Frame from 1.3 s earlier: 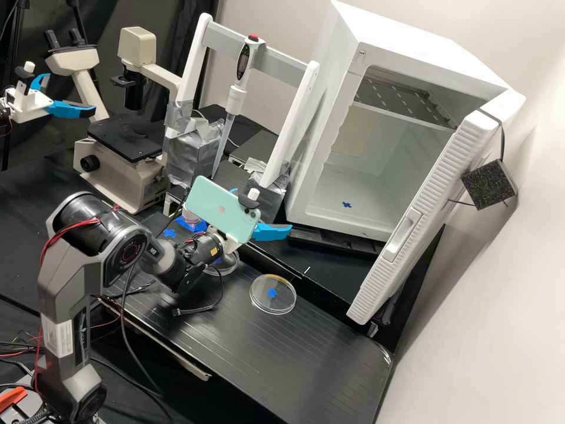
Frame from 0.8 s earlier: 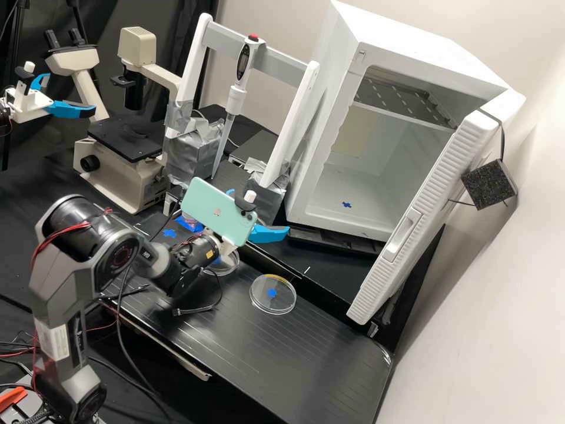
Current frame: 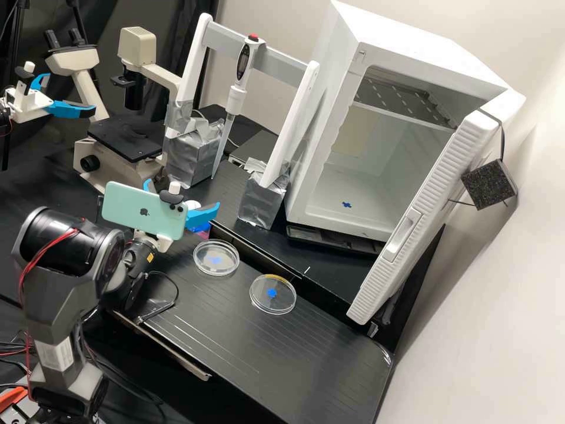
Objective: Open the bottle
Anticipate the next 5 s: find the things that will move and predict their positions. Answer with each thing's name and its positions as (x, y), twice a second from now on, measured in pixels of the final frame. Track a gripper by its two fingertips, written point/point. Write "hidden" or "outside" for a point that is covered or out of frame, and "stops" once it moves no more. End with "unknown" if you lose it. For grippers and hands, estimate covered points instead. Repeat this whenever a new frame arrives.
white bottle cap: (192, 207) (192, 207) (192, 207) (192, 207) (192, 207) (192, 207) (192, 204) (188, 200) (184, 204) (182, 218) (180, 224)
robot's right gripper: (222, 207)/(152, 181) (205, 201)/(195, 197) (205, 201)/(195, 197) (203, 200)/(194, 196) (202, 200)/(192, 196) (203, 200)/(193, 196) (203, 199)/(194, 195) (204, 182)/(195, 178) (186, 202)/(176, 198) (184, 213)/(174, 209) (184, 215)/(174, 211)

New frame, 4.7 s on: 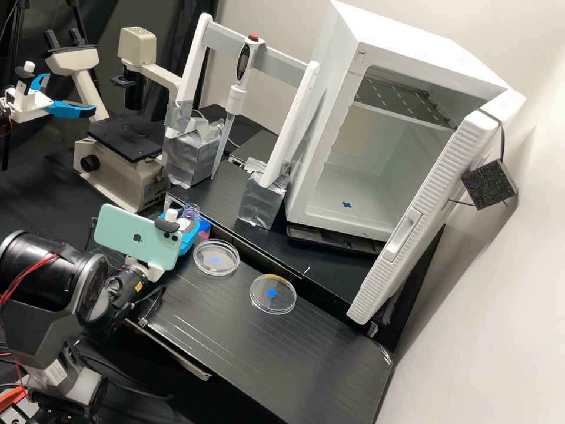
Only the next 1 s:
robot's right gripper: (193, 219)/(184, 214) (181, 215)/(172, 211) (214, 237)/(144, 204)

